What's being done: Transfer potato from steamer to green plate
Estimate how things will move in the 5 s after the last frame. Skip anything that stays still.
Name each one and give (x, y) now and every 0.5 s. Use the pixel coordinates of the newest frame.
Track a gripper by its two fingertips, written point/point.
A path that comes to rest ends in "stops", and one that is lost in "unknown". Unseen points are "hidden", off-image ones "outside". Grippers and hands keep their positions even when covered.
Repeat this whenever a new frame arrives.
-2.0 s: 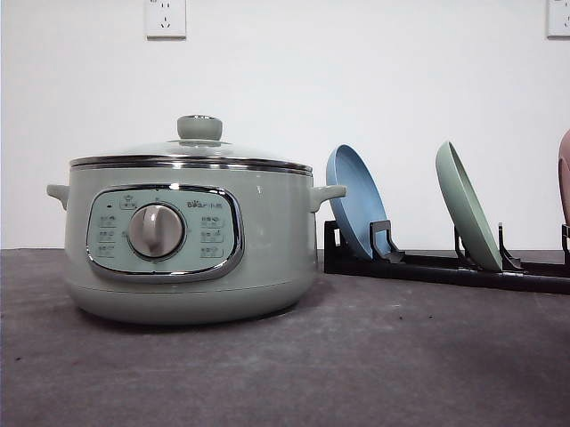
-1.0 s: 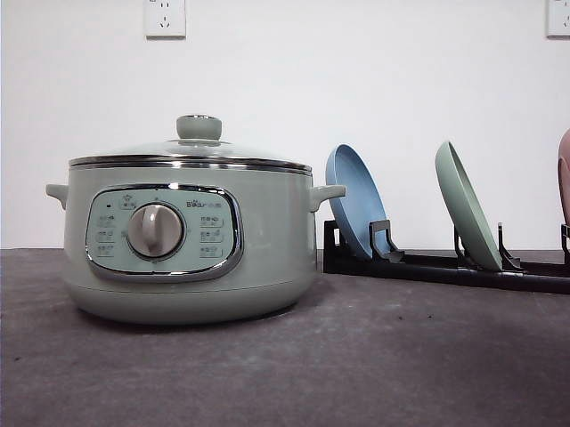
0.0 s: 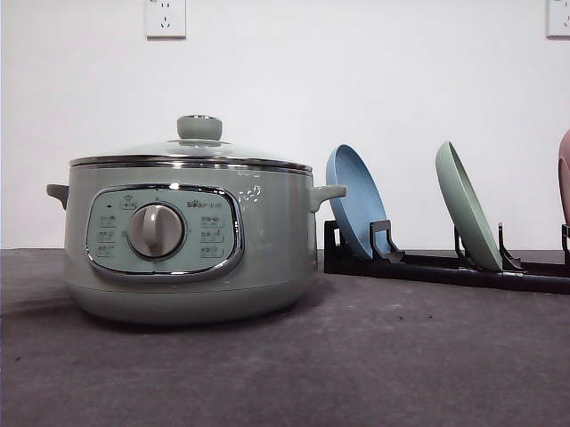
green plate: (468, 206) (468, 206) (468, 206) (468, 206) (468, 206) (468, 206) (468, 206) (468, 206) (468, 206) (466, 200) (460, 185)
right gripper: outside outside outside outside outside outside (417, 67)/(484, 104) (418, 113)/(471, 139) (427, 139)/(466, 157) (433, 140)/(451, 148) (427, 128)/(438, 127)

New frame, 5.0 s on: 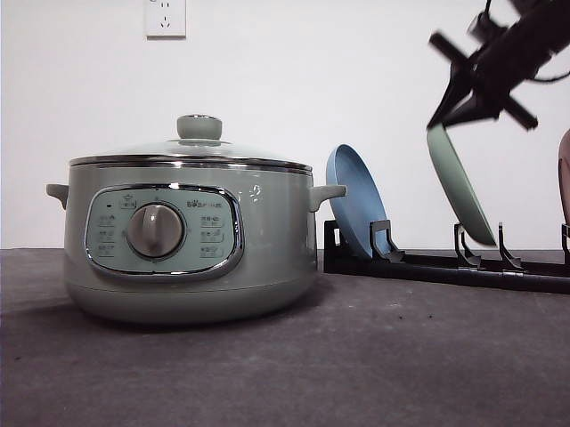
green plate: (460, 185) (474, 27) (550, 7) (547, 112) (544, 208) (528, 258) (512, 308) (501, 345) stops
right gripper: (427, 128)/(438, 127) outside outside outside (539, 176)/(555, 173) (479, 226)/(515, 205) (420, 275)/(475, 238) (377, 311)/(445, 262) outside outside outside

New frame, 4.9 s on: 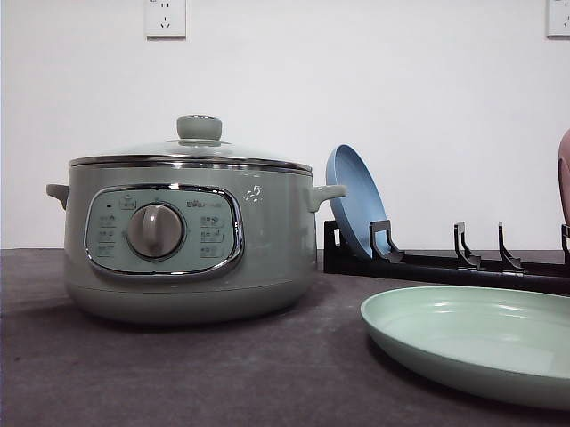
glass lid with knob: (191, 151) (191, 151) (191, 151) (191, 151) (191, 151) (191, 150) (190, 129) (187, 95) (153, 86) (75, 95) (13, 100)
left gripper: outside outside (144, 67)/(214, 29) (168, 123)/(235, 111) (179, 133)/(235, 129) (182, 135)/(228, 137) (179, 108)/(224, 111) (173, 67)/(221, 69) (140, 57)/(188, 59) (64, 68)/(110, 73) (6, 74)/(46, 81)

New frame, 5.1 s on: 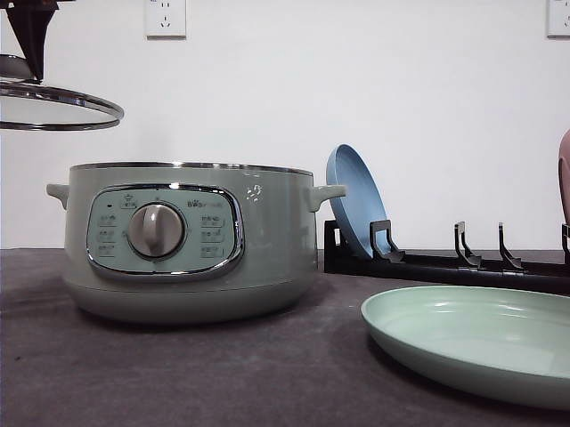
orange-brown potato: hidden hidden hidden hidden hidden hidden (212, 145) hidden hidden (517, 81) (527, 260)
right gripper: outside (302, 31)/(370, 85) (172, 130)/(233, 150) (170, 179)/(227, 195) (170, 223)/(222, 234) (185, 212)/(218, 212) (189, 150)/(228, 144) outside outside outside (488, 262)/(546, 247)

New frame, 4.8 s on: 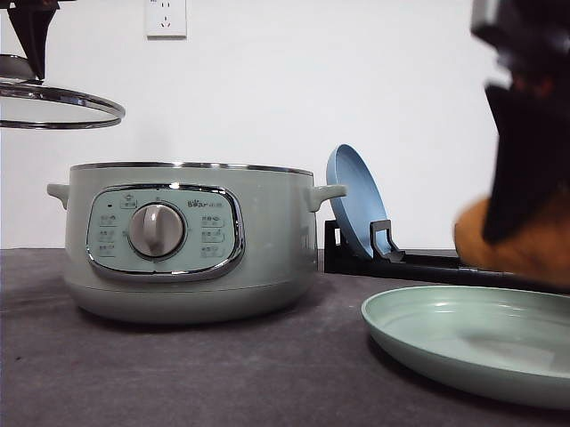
glass lid with knob: (9, 100) (9, 100) (9, 100) (9, 100) (15, 99) (45, 97) (94, 94) (185, 90) (186, 101) (184, 118) (187, 138)
orange-brown potato: (527, 239) (527, 301) (525, 313) (523, 320) stops
left gripper: (0, 73)/(42, 81) (0, 73)/(42, 81) (0, 73)/(42, 81) (0, 73)/(42, 81) (4, 73)/(49, 80) (35, 72)/(82, 78) (87, 65)/(134, 69) (171, 53)/(222, 55) (172, 68)/(223, 70) (172, 90)/(221, 93) (177, 117)/(223, 121)
right gripper: (490, 240)/(548, 227) (485, 304)/(541, 288) (473, 297)/(543, 286) (469, 158)/(547, 171) (472, 4)/(551, 40) outside outside outside outside outside outside

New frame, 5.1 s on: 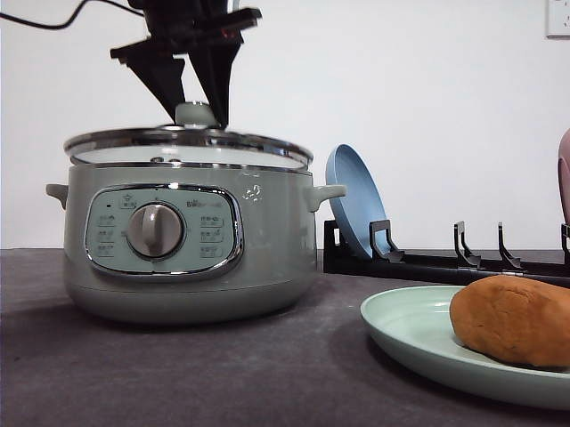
left gripper: (179, 124)/(224, 128) (182, 136)/(226, 138) (182, 135)/(226, 137) (176, 140)/(242, 133) (154, 83)/(229, 64) outside outside outside outside outside outside

